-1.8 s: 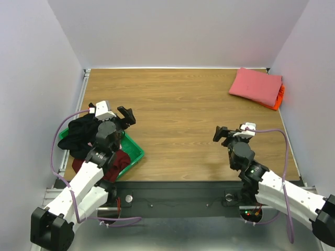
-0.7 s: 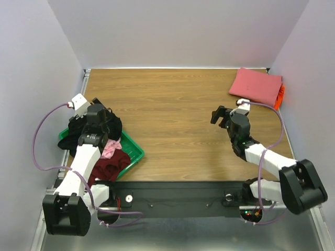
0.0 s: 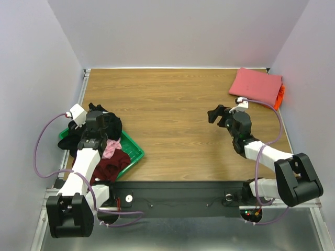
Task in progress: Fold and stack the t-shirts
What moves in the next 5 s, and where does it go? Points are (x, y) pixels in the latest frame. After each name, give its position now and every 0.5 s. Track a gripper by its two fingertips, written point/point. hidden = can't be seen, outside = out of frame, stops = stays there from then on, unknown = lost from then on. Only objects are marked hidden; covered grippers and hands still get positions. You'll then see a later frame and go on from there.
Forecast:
black t-shirt: (91, 130) (100, 122) (132, 97) (153, 101) (171, 112) (176, 114) (177, 115) (180, 117) (179, 119) stops
robot's left gripper: (85, 131)/(96, 121) (91, 101)/(91, 100) (146, 35)/(146, 35) (183, 40)/(184, 41) (169, 88)/(185, 90) (186, 111)/(200, 115) (189, 120)/(203, 124) (193, 127)/(207, 131) (194, 126)/(210, 131) (202, 135)/(217, 141) (204, 137)/(218, 143)
robot's right gripper: (209, 111)/(224, 113) (212, 108)/(226, 111) (215, 105)/(230, 108) (220, 106)/(235, 109) (220, 111)/(234, 115) (219, 113)/(234, 118) (220, 113)/(235, 117) (220, 113)/(235, 117) stops

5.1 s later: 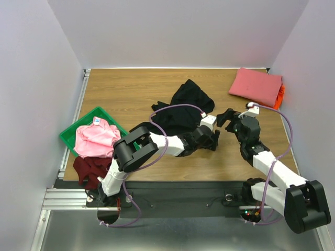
black t-shirt: (178, 119) (178, 119) (176, 119) (175, 121) (176, 119) (181, 118) (186, 120) stops
robot's left gripper: (205, 137)/(218, 142) (211, 138)/(211, 138) (190, 135)/(190, 135) (172, 135)/(172, 135) (158, 129)/(158, 129) (132, 110)/(132, 110) (131, 106)/(131, 106) stops
robot's right gripper: (218, 115)/(233, 119) (219, 114)/(234, 118) (209, 105)/(224, 108) (194, 94)/(207, 95) (198, 104)/(198, 104) (235, 91)/(235, 91) (235, 108)/(246, 112) (219, 128)/(229, 131) (218, 143)/(227, 146) (220, 144)/(229, 148) (224, 146)/(224, 146)

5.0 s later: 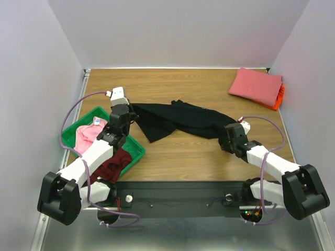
black t-shirt: (184, 121) (182, 120) (183, 121) (181, 122) (181, 122) (182, 122) (182, 120) (181, 116) (180, 112) (177, 103) (195, 111)
robot's left gripper: (131, 105)/(131, 105) (130, 106)/(130, 106) (125, 107)/(125, 107) (127, 107)/(127, 107) (128, 108)/(128, 108) (128, 108)/(128, 108) (128, 108)/(128, 108) (128, 108)/(128, 108) (124, 100)/(124, 100) (107, 71)/(107, 71) (109, 67)/(109, 67)
robot's right gripper: (224, 146)/(224, 146) (230, 128)/(230, 128) (251, 120)/(251, 120) (237, 120)/(248, 125) (213, 138)/(224, 141) (211, 142)/(222, 144) (216, 145)/(219, 145) (217, 140)/(217, 140) (228, 105)/(228, 105) (254, 82)/(254, 82) (298, 65)/(298, 65)

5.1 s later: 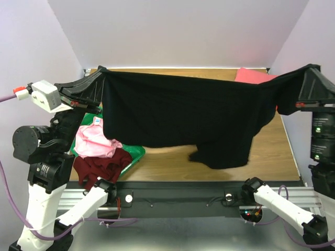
black t-shirt: (198, 112) (188, 122) (200, 100) (211, 77) (211, 99) (190, 122) (179, 128) (178, 129) (179, 129) (183, 127) (185, 127)
robot's left gripper: (108, 67)/(108, 67) (133, 48)/(133, 48) (143, 51)/(143, 51) (125, 42)/(125, 42) (100, 51)/(100, 51) (133, 37)/(133, 37) (114, 55)/(131, 53) (137, 63)/(155, 62) (153, 95)/(168, 96) (135, 94)/(152, 92) (114, 117)/(131, 110)
robot's right gripper: (304, 63)/(304, 63) (271, 49)/(271, 49) (232, 44)/(232, 44) (272, 27)/(272, 27) outside (268, 22)/(268, 22) (205, 49)/(220, 47) (213, 84)/(226, 85) (208, 109)/(221, 113) (214, 107)/(225, 112) (218, 103)/(229, 109)

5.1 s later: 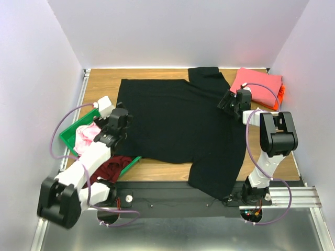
robot's left gripper: (108, 123)/(124, 113) (97, 139)/(110, 125) (105, 150)/(118, 136) (106, 149)/(116, 139) (106, 146)/(115, 137) (106, 152)/(118, 141) (108, 153)/(116, 144) (108, 152)/(116, 145) (113, 148)/(113, 148) (116, 139)/(116, 139) (124, 129)/(124, 128)
robot's right gripper: (218, 103)/(229, 109) (218, 107)/(228, 113) (219, 106)/(230, 112) (222, 107)/(232, 113) stops

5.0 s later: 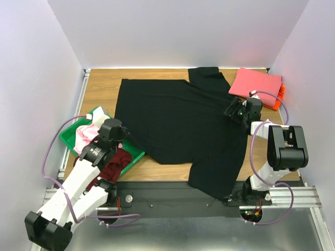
black t-shirt: (187, 125) (187, 125) (187, 125) (187, 124) (186, 121) stops
robot's left gripper: (123, 129)/(123, 129) (127, 117)/(127, 117) (129, 121)/(129, 121) (128, 121)/(128, 121) (127, 122)/(127, 122) (124, 122)/(124, 122) (123, 120)/(123, 120) stops
robot's right gripper: (222, 109)/(232, 115) (217, 110)/(227, 115) (199, 131)/(213, 133) (205, 155)/(219, 156) (204, 156)/(219, 156) (199, 138)/(214, 139) (203, 147)/(219, 149) (205, 170)/(221, 170) (210, 172)/(226, 174) (212, 175)/(221, 176) (213, 169)/(213, 169)

